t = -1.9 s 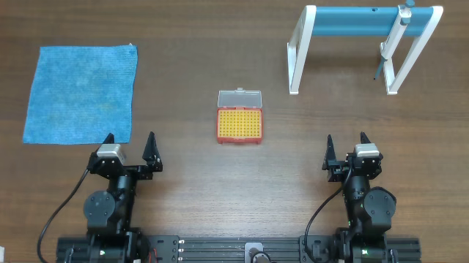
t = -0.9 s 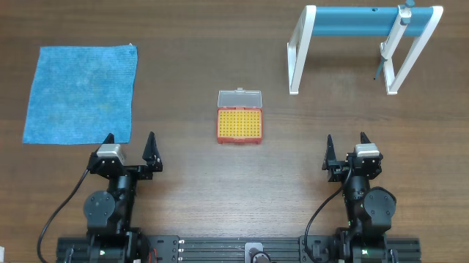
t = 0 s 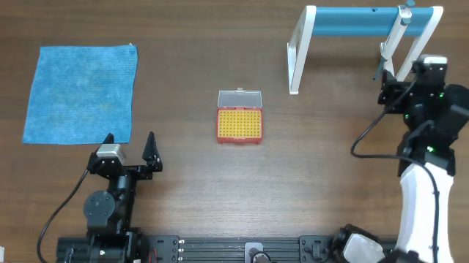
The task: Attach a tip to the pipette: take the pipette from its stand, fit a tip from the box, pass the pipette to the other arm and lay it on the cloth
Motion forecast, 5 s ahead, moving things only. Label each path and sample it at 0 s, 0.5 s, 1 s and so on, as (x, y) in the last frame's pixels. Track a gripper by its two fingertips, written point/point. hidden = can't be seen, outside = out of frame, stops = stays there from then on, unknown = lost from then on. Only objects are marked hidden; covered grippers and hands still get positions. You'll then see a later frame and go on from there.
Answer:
white and blue pipette: (396, 35) (396, 35) (396, 35) (396, 35) (397, 35) (398, 34) (405, 28) (346, 46) (259, 81) (240, 93) (236, 95)
robot's right gripper: (387, 68)/(418, 70) (380, 54)/(408, 51) (382, 47)/(408, 47) (376, 38)/(403, 37) (384, 37)/(398, 36) (388, 37)/(395, 36) (391, 34)/(397, 33) (362, 15)/(368, 11) (243, 92)/(245, 86) (227, 103)/(229, 99) (229, 99)/(231, 95)

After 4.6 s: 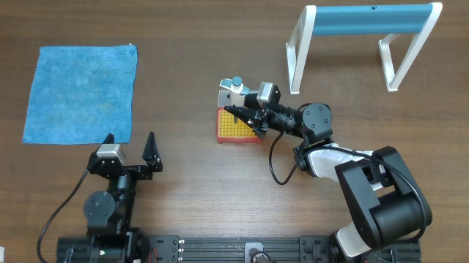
white and blue pipette: (236, 96) (236, 95) (235, 94) (234, 96) (234, 96) (234, 96) (235, 91) (233, 76) (228, 64) (226, 71) (226, 71)
yellow pipette tip: (237, 122) (237, 122) (237, 122) (237, 122) (237, 122) (237, 122) (237, 119) (236, 111) (233, 107) (230, 121) (229, 126)
robot's left gripper: (113, 131)/(150, 130) (113, 131)/(150, 130) (113, 131)/(150, 130) (113, 131)/(150, 130) (113, 131)/(150, 130) (113, 131)/(150, 130) (113, 131)/(150, 130) (113, 131)/(150, 130) (113, 131)/(150, 130) (137, 128)/(172, 140) (133, 112)/(168, 128)
robot's right gripper: (227, 102)/(229, 97) (229, 99)/(231, 94) (227, 100)/(230, 96) (227, 102)/(229, 97) (227, 102)/(229, 98) (227, 102)/(229, 98) (227, 100)/(229, 96) (224, 81)/(226, 76) (218, 77)/(220, 71) (216, 86)/(217, 81) (216, 88)/(217, 82)

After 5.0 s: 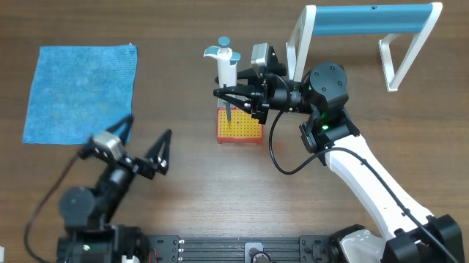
white and blue pipette: (226, 71) (201, 94) (189, 106) (188, 107) (185, 111) (170, 104) (147, 89) (128, 95) (112, 120) (82, 98) (91, 82)
yellow pipette tip: (229, 126) (212, 148) (202, 157) (201, 163) (199, 169) (190, 163) (177, 150) (157, 157) (124, 181) (88, 161) (91, 135)
robot's left gripper: (133, 112)/(168, 128) (168, 72)/(178, 94) (190, 101)/(187, 135) (194, 100)/(192, 130) (193, 103)/(193, 113) (194, 106)/(194, 114) (152, 64)/(153, 67) (129, 82)/(131, 79) (101, 92)/(108, 91) (78, 74)/(85, 72) (93, 60)/(100, 59)
robot's right gripper: (216, 88)/(217, 82) (193, 111)/(193, 106) (181, 123)/(181, 117) (180, 126)/(180, 121) (177, 132)/(177, 126) (177, 141)/(176, 111) (242, 93)/(244, 77) (273, 63)/(299, 59) (327, 57)/(366, 56) (343, 140)/(383, 135) (313, 136)/(346, 130)

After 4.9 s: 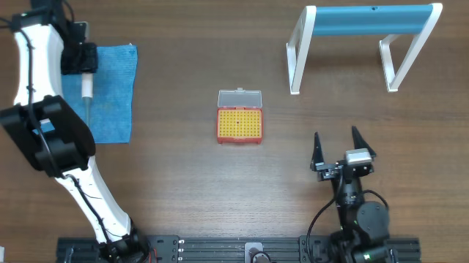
white and blue pipette: (87, 81) (108, 84) (112, 86) (116, 88) stops
yellow pipette tip: (87, 134) (104, 136) (108, 137) (111, 139) stops
robot's left gripper: (85, 64)/(92, 63) (108, 67)/(115, 67) (100, 73)/(125, 72) (60, 25)/(101, 24) outside/(33, 10) outside/(35, 69) (78, 112)/(129, 118) (107, 121)/(150, 127) (120, 129)/(158, 133) stops
robot's right gripper: (318, 134)/(351, 128) (308, 140)/(339, 134) stops

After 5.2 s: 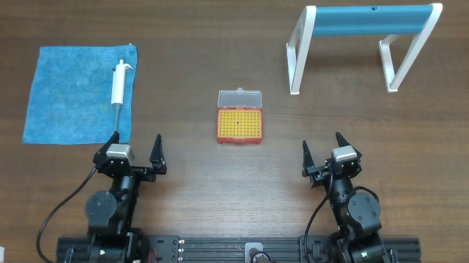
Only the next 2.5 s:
robot's right gripper: (305, 142)/(336, 135) (329, 134)/(360, 135) (336, 133)/(367, 136) stops

